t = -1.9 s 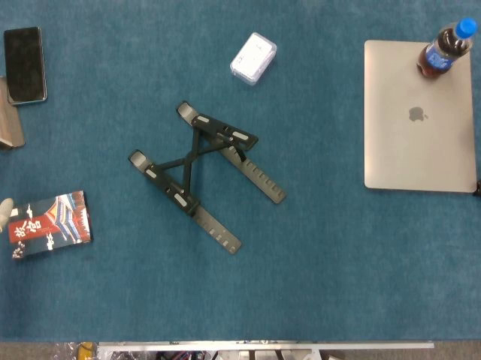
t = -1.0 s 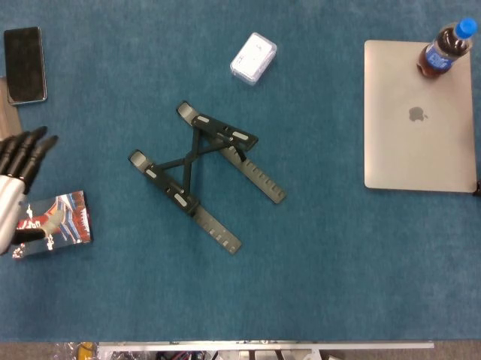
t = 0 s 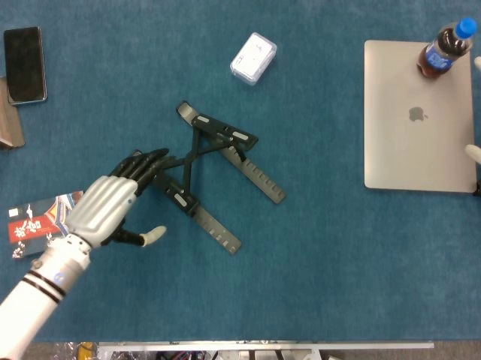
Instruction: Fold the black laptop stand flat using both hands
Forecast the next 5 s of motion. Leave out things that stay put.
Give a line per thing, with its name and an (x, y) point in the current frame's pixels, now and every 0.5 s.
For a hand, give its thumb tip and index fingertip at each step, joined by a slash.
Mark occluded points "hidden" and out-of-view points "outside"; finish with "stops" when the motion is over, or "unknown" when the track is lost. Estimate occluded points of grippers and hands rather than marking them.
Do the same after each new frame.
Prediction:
black folding laptop stand: (206, 171) (205, 170) (205, 167) (204, 160) (202, 155) (202, 155) (198, 149) (195, 146) stops
left robot hand: (165, 228)/(176, 158) (174, 208)/(178, 137) (172, 190)/(170, 116) (160, 161)/(150, 89) (155, 145)/(144, 77) (155, 146)/(146, 80) (150, 140)/(141, 75) (144, 137)/(133, 72) (144, 143)/(135, 76) (142, 145)/(133, 77) (139, 147)/(130, 79)
right robot hand: (466, 148)/(475, 60) (471, 149)/(479, 62) (475, 150)/(479, 64) (477, 151)/(479, 66) (477, 151)/(479, 66) (477, 152)/(479, 67) (477, 153)/(479, 68) (459, 160)/(462, 73) (388, 177)/(371, 92) (318, 181)/(293, 106) (270, 184)/(241, 119)

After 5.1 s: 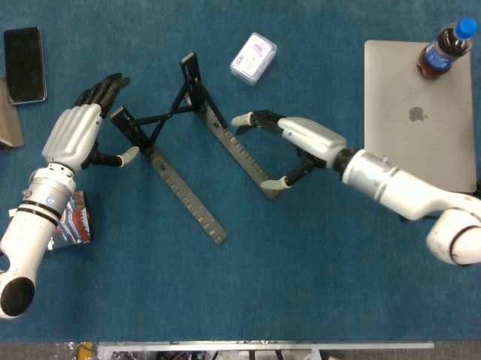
black folding laptop stand: (195, 146) (195, 146) (195, 146) (195, 146) (195, 146) (194, 145) (193, 145) (195, 146) (197, 149) (203, 157) (207, 165)
left robot hand: (138, 148)/(130, 79) (133, 146)/(124, 78) (127, 147)/(118, 79) (123, 146)/(112, 78) (121, 146)/(110, 77) (118, 145)/(107, 76) (117, 146)/(105, 77) (128, 162)/(120, 93) (139, 181)/(138, 111) (149, 198)/(153, 128) (145, 196)/(155, 128)
right robot hand: (261, 184)/(232, 121) (235, 183)/(207, 125) (222, 174)/(197, 118) (220, 162)/(198, 106) (220, 176)/(195, 119) (209, 163)/(188, 107) (207, 155)/(186, 99) (230, 153)/(204, 90) (263, 130)/(237, 54) (277, 117)/(256, 37) (285, 123)/(263, 46)

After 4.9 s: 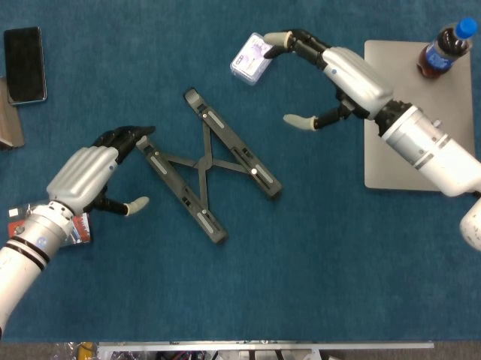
black folding laptop stand: (207, 165) (207, 165) (207, 165) (207, 165) (207, 165) (207, 165) (207, 165) (207, 165) (207, 166) (205, 171) (202, 176)
left robot hand: (148, 198)/(156, 129) (134, 189)/(153, 124) (138, 189)/(168, 135) (142, 186)/(177, 136) (151, 183)/(187, 135) (160, 183)/(195, 135) (164, 182)/(197, 134) (163, 182)/(196, 133) (166, 182)/(198, 133) (171, 184)/(203, 135) (174, 186)/(207, 136)
right robot hand: (283, 118)/(264, 38) (291, 146)/(260, 78) (307, 183)/(263, 119) (308, 196)/(270, 128) (298, 199)/(257, 134) (292, 201)/(251, 140) (287, 201)/(248, 141) (279, 203)/(239, 144) (274, 206)/(234, 148) (267, 211)/(225, 155) (260, 219)/(217, 162)

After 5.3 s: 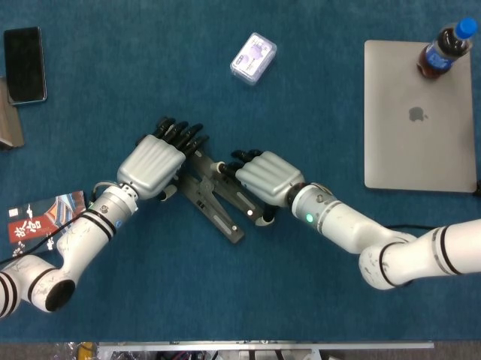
black folding laptop stand: (201, 179) (200, 180) (200, 181) (200, 181) (200, 181) (199, 183) (199, 186) (201, 190) stops
left robot hand: (176, 187)/(209, 137) (156, 186)/(189, 134) (153, 194)/(188, 139) (174, 205)/(216, 155) (182, 203)/(225, 161) (184, 205)/(227, 164) (189, 207)/(226, 170) (195, 207)/(227, 175) (196, 208)/(231, 172) (189, 196)/(226, 152) (122, 157)/(139, 98)
right robot hand: (256, 223)/(212, 166) (268, 206)/(222, 149) (293, 176)/(250, 111) (326, 147)/(292, 73) (336, 146)/(305, 71) (334, 147)/(302, 74) (333, 147)/(302, 73) (332, 146)/(303, 72) (335, 144)/(306, 69) (364, 137)/(337, 59) (429, 138)/(417, 53)

